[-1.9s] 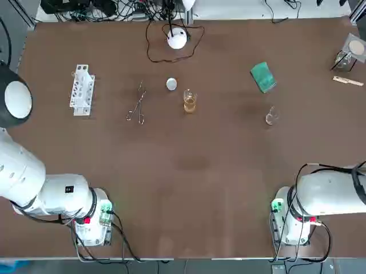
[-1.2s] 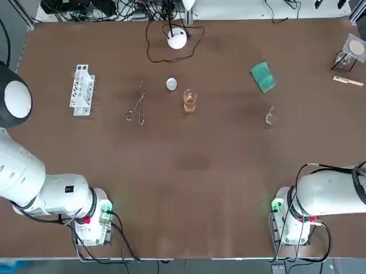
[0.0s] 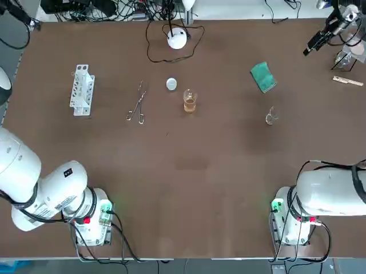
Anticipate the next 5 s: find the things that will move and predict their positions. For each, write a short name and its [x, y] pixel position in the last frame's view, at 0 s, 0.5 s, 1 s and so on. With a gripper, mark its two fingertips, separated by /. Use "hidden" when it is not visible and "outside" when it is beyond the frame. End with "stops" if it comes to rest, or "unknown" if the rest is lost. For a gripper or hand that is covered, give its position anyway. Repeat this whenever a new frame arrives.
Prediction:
left gripper: outside outside outside [72, 63]/[70, 78] [75, 65]/[73, 79] [78, 67]/[76, 80] [80, 69]/[78, 81] [81, 72]/[79, 81] [81, 73]/[80, 80] [82, 74]/[81, 79] [81, 71]/[80, 76]
right gripper: [309, 46]/[305, 54] [303, 61]/[301, 72] [298, 76]/[298, 89] [293, 91]/[294, 106] [288, 98]/[290, 115] [283, 105]/[286, 123] [279, 109]/[283, 128] [277, 108]/[281, 127] [273, 108]/[277, 126] [269, 108]/[273, 127] [266, 110]/[271, 128]

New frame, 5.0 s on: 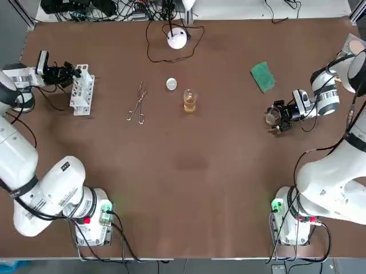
clear glass test tube: [78, 80] [77, 74] [76, 66] [81, 58] [96, 51] [114, 49] [135, 51] [154, 56] [170, 65] [176, 73] [181, 82]
small clear glass beaker: [272, 116] [272, 116] [272, 116] [272, 116] [271, 115] [269, 113] [261, 107] [251, 103] [241, 100] stops
left gripper: [81, 71]/[80, 76] [79, 65]/[78, 70] [78, 57]/[77, 62] [83, 48]/[82, 54] [99, 41]/[98, 46] [119, 39]/[118, 44] [141, 42]/[140, 47] [162, 48]/[160, 53] [177, 60]/[175, 64] [183, 69]/[181, 73] [189, 78]/[186, 82]
right gripper: [266, 110]/[271, 128] [266, 110]/[271, 128] [264, 112]/[268, 127] [263, 113]/[267, 125] [264, 114]/[266, 123] [262, 111]/[265, 120] [254, 106]/[256, 115] [244, 101]/[246, 110] [234, 98]/[236, 107] stops

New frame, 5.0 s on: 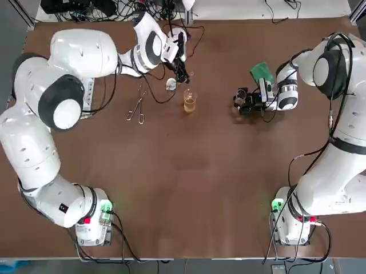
clear glass test tube: [181, 82] [177, 83] [175, 84] [174, 87] [174, 88] [173, 90] [173, 89] [173, 90] [174, 92] [173, 91] [172, 85]
left gripper: [189, 78]/[186, 82] [185, 82]/[184, 85] [184, 84]/[182, 87] [183, 87]/[181, 91] [182, 89]/[180, 92] [182, 91]/[180, 94] [181, 90]/[179, 93] [181, 92]/[180, 95] [182, 94]/[180, 98] [181, 94]/[179, 97] [181, 87]/[179, 91]

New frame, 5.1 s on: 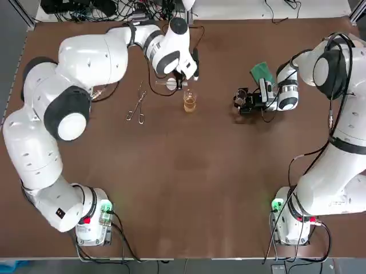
clear glass test tube: [172, 83] [149, 55] [122, 38] [98, 42] [84, 48] [77, 56] [75, 64] [75, 68] [75, 71] [75, 74] [76, 75]
small clear glass beaker: [240, 99] [236, 98] [224, 94] [210, 90] [200, 90] [191, 89] [186, 89] [185, 90] [185, 92] [185, 93] [185, 95]
left gripper: [181, 86]/[179, 89] [158, 55]/[156, 59] [134, 35]/[132, 39] [110, 33]/[108, 38] [89, 36]/[88, 42] [79, 47]/[78, 52] [77, 55]/[76, 61] [77, 60]/[76, 65] [77, 63]/[76, 68] [77, 65]/[76, 70] [78, 67]/[77, 72]
right gripper: [234, 98]/[235, 106] [230, 96]/[231, 105] [218, 91]/[218, 99] [205, 88]/[204, 96] [195, 87]/[193, 95] [186, 87]/[183, 94] [181, 87]/[178, 94] [180, 89]/[177, 95] [180, 90]/[177, 95] [179, 92]/[177, 96] [179, 95]/[178, 97]

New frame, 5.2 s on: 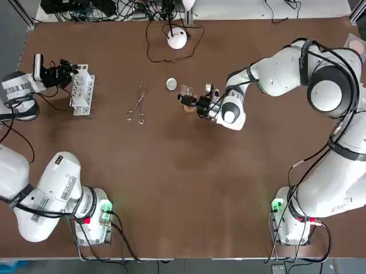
left gripper: [78, 67]/[77, 73] [78, 67]/[77, 73] [79, 68]/[78, 73] [80, 69]/[79, 74] [80, 71]/[78, 76] [78, 72]/[77, 77] [78, 74]/[77, 79] [79, 74]/[79, 79] [81, 74]/[80, 79] [80, 71]/[79, 80] [71, 66]/[70, 81]
right gripper: [179, 96]/[178, 97] [179, 100]/[177, 99] [179, 103]/[178, 99] [179, 103]/[177, 98] [180, 102]/[178, 95] [180, 100]/[179, 92] [180, 98]/[180, 89] [181, 96]/[181, 87] [181, 94]/[181, 85] stops

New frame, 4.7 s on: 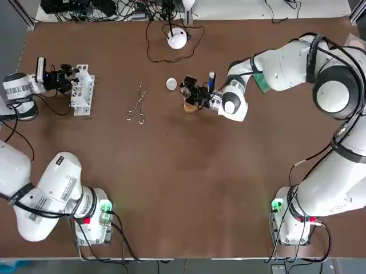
small clear glass beaker: [187, 90] [187, 89] [187, 86] [187, 87] [186, 88] [186, 89] [189, 84] [189, 83] [188, 85] [189, 83] [200, 76]
left gripper: [79, 70]/[78, 81] [66, 63]/[65, 82] [48, 49]/[48, 70] [51, 31]/[49, 50] [60, 23]/[62, 35] [71, 19]/[75, 28] [74, 13]/[77, 21] outside outside outside outside
right gripper: [181, 94]/[181, 84] [181, 92]/[181, 83] [181, 90]/[182, 80] [181, 90]/[182, 80] [180, 91]/[182, 81] [180, 91]/[182, 81] [183, 88]/[183, 78] [183, 89]/[183, 81] [182, 90]/[181, 87] [182, 85]/[181, 86] [194, 78]/[193, 81]

